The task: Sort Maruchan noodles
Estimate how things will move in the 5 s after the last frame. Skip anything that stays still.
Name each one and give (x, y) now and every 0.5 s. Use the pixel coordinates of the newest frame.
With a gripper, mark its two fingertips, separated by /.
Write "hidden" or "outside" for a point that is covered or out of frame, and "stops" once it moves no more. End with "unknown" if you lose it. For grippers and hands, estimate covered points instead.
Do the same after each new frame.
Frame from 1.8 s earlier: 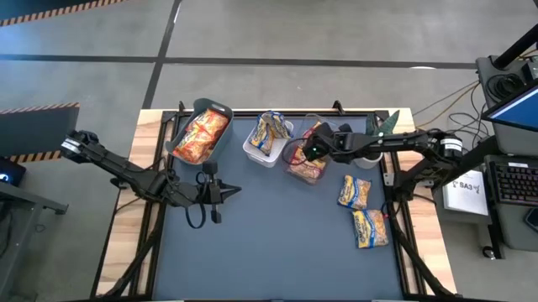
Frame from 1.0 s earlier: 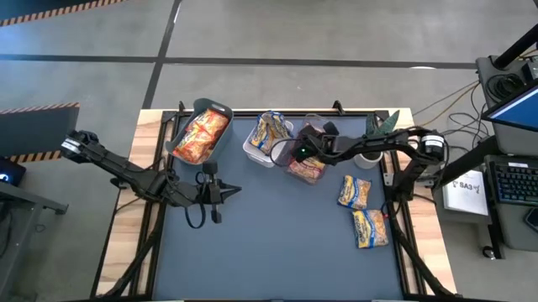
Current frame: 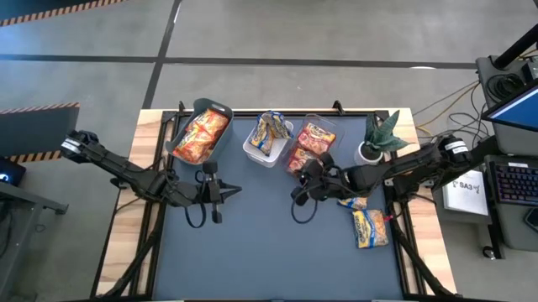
blue and yellow noodle packet: (355, 192) (355, 192) (355, 192) (348, 199) (342, 205) (327, 209) (309, 211) (301, 216) (293, 221) stops
robot's left gripper: (242, 188)/(242, 188) (242, 187)/(242, 187) (243, 187)/(243, 187) (244, 186)/(244, 186) (244, 186)/(244, 186) (244, 186)/(244, 186) (244, 186)/(244, 186) (245, 188)/(245, 188) (255, 200)/(255, 200) (268, 220)/(268, 220) (277, 227)/(277, 227)
robot's right gripper: (294, 171)/(294, 171) (321, 195)/(321, 195) (348, 192)/(348, 192) (333, 201)/(333, 201) (307, 213)/(307, 213) (330, 199)/(330, 199) (309, 204)/(309, 204) (294, 209)/(294, 209) (309, 232)/(309, 232) (309, 228)/(312, 225) (303, 230)/(312, 224)

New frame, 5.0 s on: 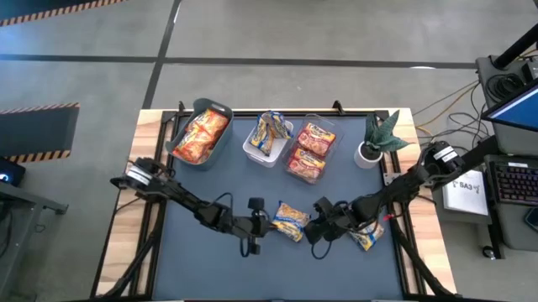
blue and yellow noodle packet: (291, 221) (291, 221) (290, 222) (288, 223) (288, 224) (286, 219) (282, 211) (280, 210) (281, 213) (282, 214) (283, 208)
robot's left gripper: (277, 227)/(277, 227) (276, 227)/(276, 227) (273, 227)/(273, 227) (272, 227)/(272, 227) (272, 226)/(272, 226) (268, 222)/(268, 222) (257, 212)/(257, 213) (255, 202)/(255, 214) (271, 207)/(271, 221) (270, 213)/(270, 214) (270, 211)/(270, 217)
robot's right gripper: (303, 230)/(312, 224) (301, 229)/(310, 222) (300, 227)/(308, 221) (290, 233)/(296, 225) (290, 230)/(294, 226) (290, 226)/(292, 223) (286, 214)/(287, 209) stops

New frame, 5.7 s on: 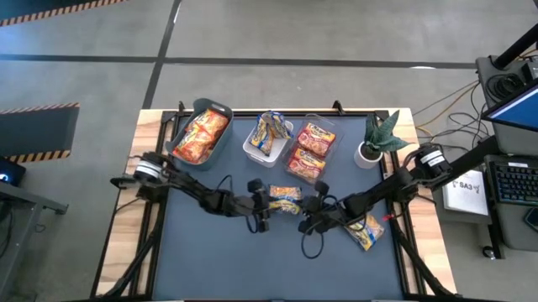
blue and yellow noodle packet: (285, 200) (285, 203) (283, 224) stops
robot's left gripper: (280, 201)/(281, 207) (279, 210)/(280, 214) (277, 223)/(276, 227) (273, 220)/(272, 224) (269, 218)/(268, 222) (269, 218)/(268, 222) (269, 217)/(269, 221) (270, 217)/(270, 221) (270, 216)/(270, 220) (266, 201)/(267, 212) (263, 206)/(261, 220)
robot's right gripper: (295, 202)/(295, 202) (293, 204)/(293, 204) (292, 212)/(292, 212) (295, 235)/(296, 234) (303, 241)/(310, 234) (293, 230)/(302, 223) (283, 227)/(288, 220) (284, 227)/(288, 222) (284, 225)/(287, 219) stops

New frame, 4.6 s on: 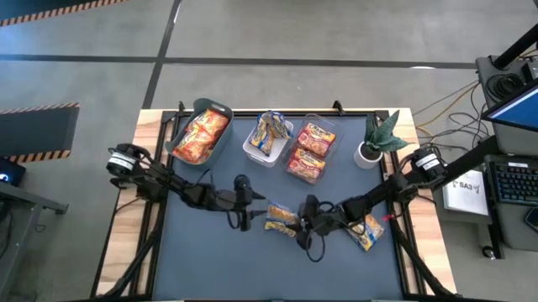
blue and yellow noodle packet: (282, 220) (282, 220) (280, 221) (278, 219) (274, 212) (266, 174) (265, 130) (269, 129) (267, 135) (269, 141) (270, 143)
robot's left gripper: (266, 200)/(267, 211) (265, 206)/(263, 220) (275, 213)/(273, 226) (274, 218)/(274, 221) (271, 216)/(270, 219) (259, 174)/(260, 177) (259, 128)/(261, 130) (263, 135)/(265, 137) (259, 136)/(262, 139) (256, 130)/(263, 138) (240, 123)/(245, 134)
robot's right gripper: (286, 226)/(288, 218) (286, 227)/(286, 217) (284, 227)/(285, 217) (284, 227)/(285, 217) (287, 218)/(289, 207) (295, 187)/(298, 177) (302, 151)/(307, 142) (304, 144)/(309, 135) (303, 143)/(307, 135) (303, 142)/(307, 135) (283, 127)/(290, 121)

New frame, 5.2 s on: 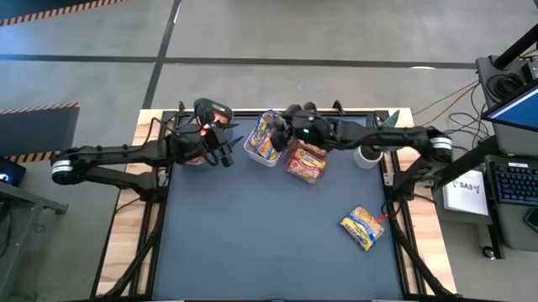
robot's left gripper: (239, 125)/(243, 135) (228, 122)/(232, 131) (218, 120)/(223, 129) stops
robot's right gripper: (275, 122)/(282, 116) (260, 113)/(267, 107) (253, 110)/(260, 105) (254, 113)/(262, 109) (258, 114)/(266, 110) (260, 113)/(268, 110) (263, 114)/(266, 112) (262, 108)/(262, 108) (273, 111)/(273, 111) (276, 119)/(283, 114) (280, 124)/(290, 115)

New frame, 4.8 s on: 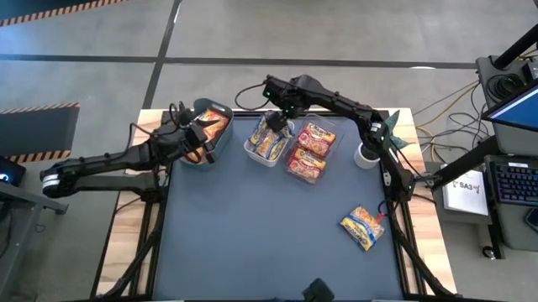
robot's right gripper: (282, 121)/(292, 113) (278, 126)/(286, 119) (281, 123)/(282, 121) (282, 121)/(283, 119) (285, 118)/(286, 116) (281, 117)/(285, 111) (287, 128)/(292, 123) (282, 130)/(289, 124) (284, 123)/(284, 123) (279, 114)/(279, 113) (284, 112)/(284, 112)

